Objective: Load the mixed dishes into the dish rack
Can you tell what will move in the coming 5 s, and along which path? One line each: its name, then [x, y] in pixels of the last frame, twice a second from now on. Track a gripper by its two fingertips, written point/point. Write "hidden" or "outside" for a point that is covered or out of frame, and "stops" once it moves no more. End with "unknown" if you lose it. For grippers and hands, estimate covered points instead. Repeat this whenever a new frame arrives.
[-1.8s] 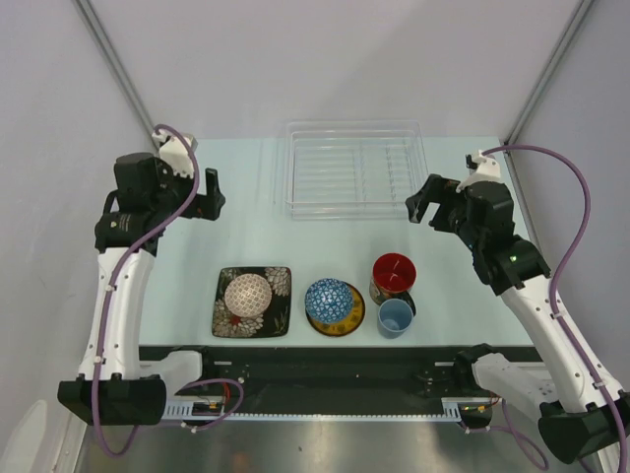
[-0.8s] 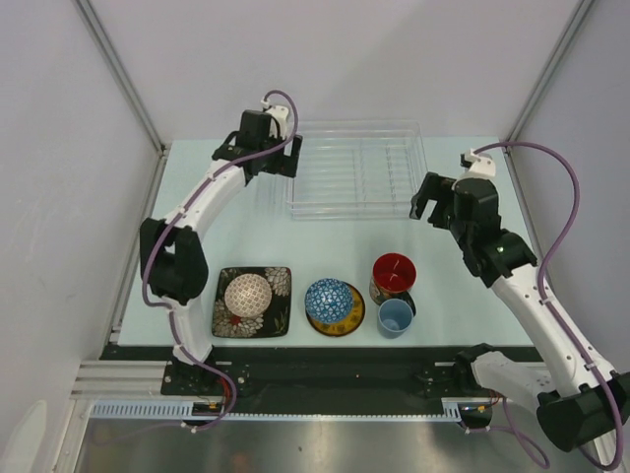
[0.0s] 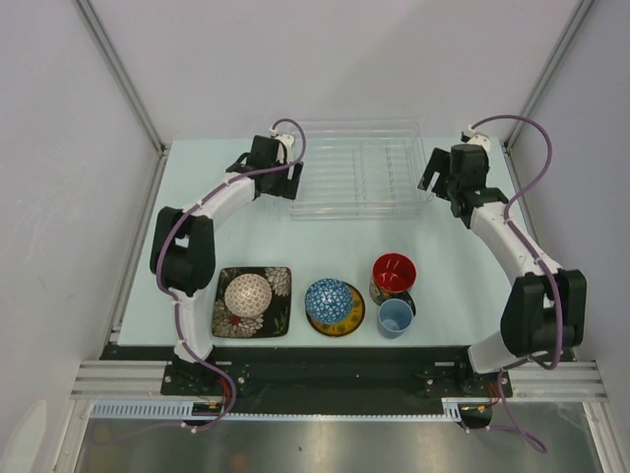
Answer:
clear wire dish rack: [357, 169] [352, 174] [342, 185] [331, 195] stops
beige patterned bowl: [248, 295] [248, 295] [248, 295] [248, 295] [248, 295] [248, 295] [248, 295] [248, 295] [248, 295] [252, 297] [255, 256]
robot's left gripper: [270, 185]/[295, 192] [267, 193]/[292, 200] [248, 200]/[274, 207] [233, 214]/[260, 221] [230, 201]/[260, 208] [200, 192]/[235, 201] [167, 233]/[201, 235] [174, 234]/[206, 236] stops
robot's right gripper: [426, 180]/[456, 189] [416, 191]/[444, 199] [391, 214]/[418, 219] [385, 226]/[412, 230] [374, 213]/[406, 216] [334, 214]/[368, 204] [258, 301]/[283, 282] [257, 303]/[281, 289] [255, 293]/[270, 287] [266, 296]/[267, 296] [276, 257]/[276, 257]

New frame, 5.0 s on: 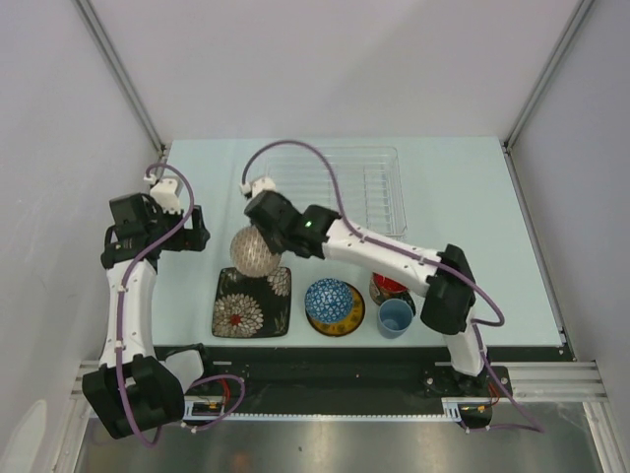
beige patterned bowl: [255, 251] [330, 196] [384, 161] [387, 167] [382, 176] stops
robot's right gripper: [277, 238]/[277, 238] [397, 156]/[397, 156] [401, 151]/[401, 151] [391, 162]/[391, 162] [388, 167]/[392, 164] [379, 171]/[388, 162] [314, 212]/[335, 196] [281, 228]/[339, 204] [310, 73]/[372, 67] [330, 296]/[360, 279] [338, 306]/[367, 294]

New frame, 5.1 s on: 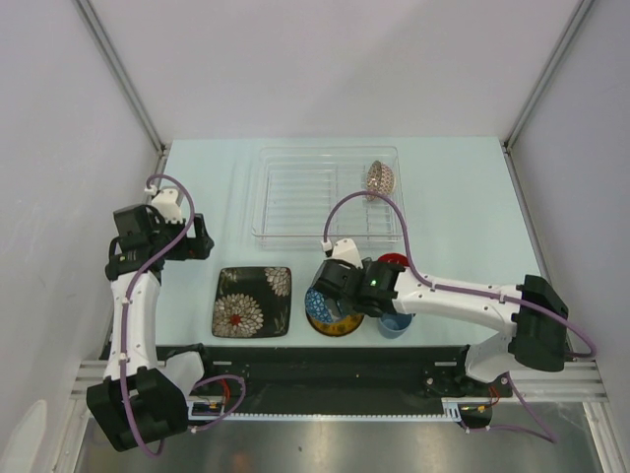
blue patterned bowl: [329, 301] [328, 301] [326, 301] [325, 301] [324, 302] [318, 303] [329, 225] [365, 210] [380, 212] stops
robot's right gripper: [339, 307]/[367, 295] [334, 300]/[354, 294] [331, 303]/[349, 297] [331, 303]/[353, 296] [331, 307]/[350, 301] [340, 300]/[340, 300] [351, 221]/[351, 221] [392, 206]/[392, 206] [409, 205]/[409, 205] [397, 215]/[400, 214] [360, 219]/[384, 211]

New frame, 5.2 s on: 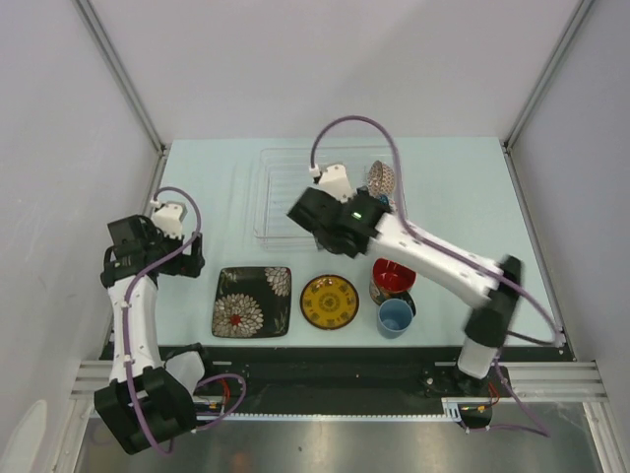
robot's left gripper: [170, 255]/[203, 262] [173, 279]/[200, 300] [178, 287]/[202, 310] [179, 287]/[202, 310] [180, 288]/[203, 311] [181, 288]/[204, 311] [190, 281]/[206, 309] [202, 284]/[215, 314] [204, 286]/[218, 315] [205, 285]/[219, 314] [215, 278]/[230, 306]
robot's right gripper: [335, 233]/[368, 224] [292, 308]/[318, 294] [276, 308]/[300, 298] [269, 307]/[293, 299] [264, 309]/[287, 301] [262, 309]/[283, 302] [262, 307]/[283, 301] [265, 302]/[287, 296] [267, 301]/[287, 295] [267, 298]/[286, 291] [236, 294]/[250, 287]

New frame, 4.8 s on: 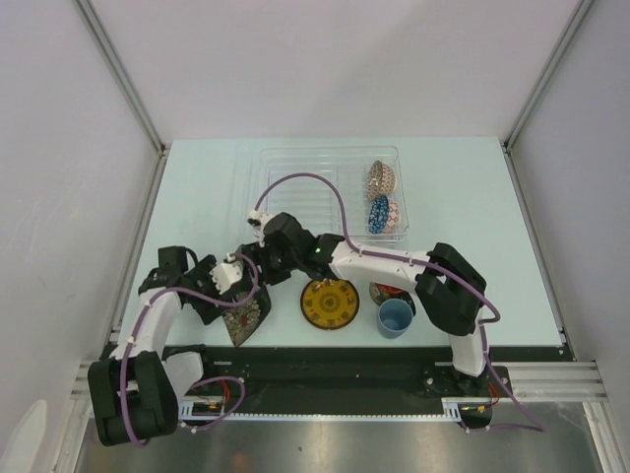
black square floral plate: [244, 298] [238, 298] [233, 308] [232, 313] [254, 271] [291, 174] [329, 152] [339, 160] [340, 166] [342, 171] [342, 176]
robot's left gripper: [211, 283]/[225, 311] [215, 278]/[230, 305] [214, 271]/[232, 298] [194, 257]/[217, 279] [164, 217]/[191, 232] [179, 234]/[201, 244] [189, 247]/[210, 256] stops
robot's right gripper: [240, 291]/[258, 283] [237, 294]/[250, 289] [245, 295]/[255, 292] [255, 304]/[256, 303] [272, 263]/[273, 262] [311, 153]/[313, 152] [338, 148]/[338, 147] [345, 147]/[345, 146] [346, 154]/[346, 153] [349, 159]/[349, 158] [346, 162]/[346, 161]

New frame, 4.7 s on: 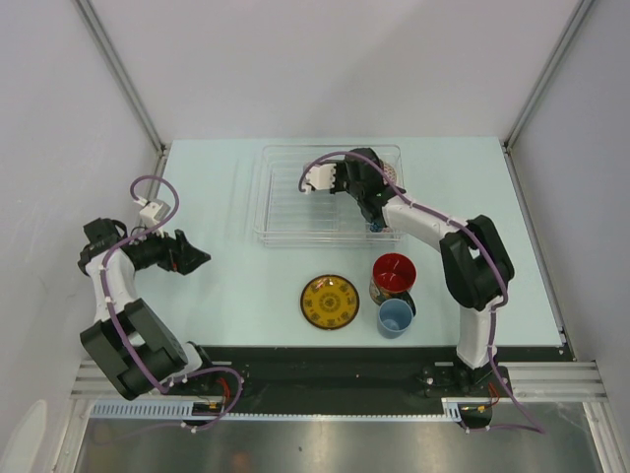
yellow round plate: [330, 302] [330, 302] [330, 302] [330, 302] [330, 302] [330, 302] [330, 302] [330, 302] [328, 302] [316, 303] [305, 304]
robot's left gripper: [189, 247]/[210, 256] [189, 247]/[209, 256] [188, 247]/[209, 256] [189, 248]/[210, 256] [187, 244]/[209, 254] [220, 238]/[240, 262] [230, 242]/[248, 267] [230, 241]/[249, 266] [228, 240]/[247, 266] [224, 240]/[244, 266] [237, 276]/[242, 310]
robot's right gripper: [347, 161]/[347, 160] [347, 163]/[347, 161] [344, 173]/[345, 162] [348, 187]/[354, 164] [324, 201]/[350, 172] [321, 280]/[350, 270] [318, 296]/[350, 287] [328, 293]/[361, 291] [326, 299]/[359, 298] [305, 299]/[337, 297] [304, 302]/[335, 301]

